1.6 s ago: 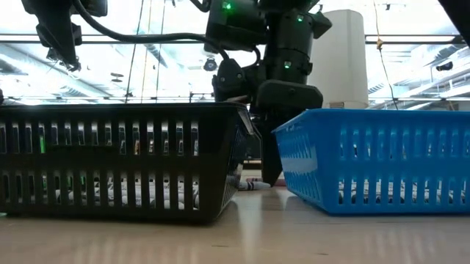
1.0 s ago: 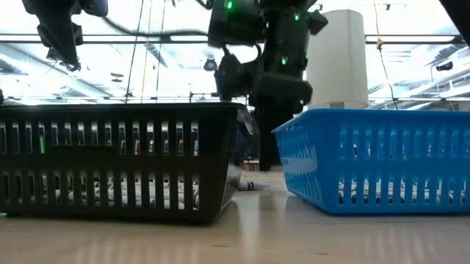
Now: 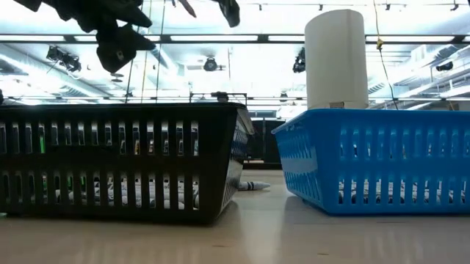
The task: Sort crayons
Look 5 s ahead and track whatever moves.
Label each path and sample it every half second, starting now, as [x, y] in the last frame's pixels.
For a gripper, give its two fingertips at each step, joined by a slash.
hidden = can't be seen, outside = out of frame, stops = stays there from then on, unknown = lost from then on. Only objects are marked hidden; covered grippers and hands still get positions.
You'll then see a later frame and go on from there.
dark red pen: [184, 4] [181, 2] [180, 1] hidden [117, 15] [59, 49] hidden hidden hidden hidden hidden
robot's left gripper: [153, 47]/[150, 26] [187, 24]/[184, 2] [201, 13]/outside [202, 7]/[202, 5] [150, 23]/[149, 20] [18, 83]/[17, 78] outside outside outside outside outside
robot's right gripper: outside outside outside outside outside/[192, 15] [200, 18]/[204, 31] [205, 23]/[207, 36] [215, 78]/[214, 89] [201, 91]/[201, 102] [206, 136]/[205, 143] [207, 169]/[206, 173]

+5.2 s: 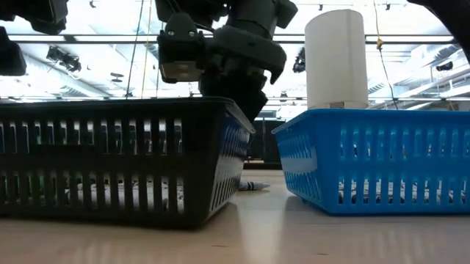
light gray crayon: [243, 186] [243, 186] [242, 170] [240, 149] [232, 105] hidden hidden hidden hidden hidden hidden
blue plastic basket: [382, 161] [390, 161] stops
robot's left gripper: outside outside outside outside outside outside [4, 88]/outside [81, 47]/[74, 31] [98, 64]/[99, 53] [110, 85]/[114, 78] [115, 86]/[119, 78]
robot's right gripper: [213, 171]/[210, 174] [226, 195]/[219, 189] [218, 190]/[218, 190] [215, 152]/[215, 153] [211, 124]/[212, 126] [156, 66]/[158, 71] [150, 91]/[163, 115] [193, 90]/[199, 101] [255, 87]/[258, 97] [295, 89]/[298, 97] [315, 71]/[317, 79]

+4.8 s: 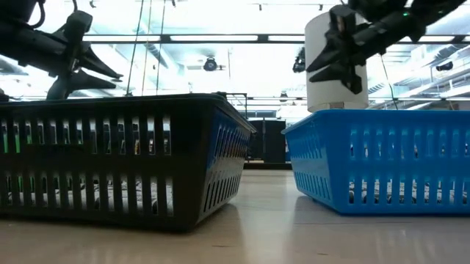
robot's left gripper: [117, 86]/[120, 78] [118, 85]/[121, 77] [120, 90]/[123, 81] [119, 90]/[122, 82] [124, 87]/[127, 80] [124, 86]/[127, 85] stops
robot's right gripper: [305, 75]/[308, 83] [325, 74]/[327, 82] [340, 73]/[341, 81] [354, 82]/[355, 91] [355, 96]/[358, 103] [355, 100]/[357, 104] stops

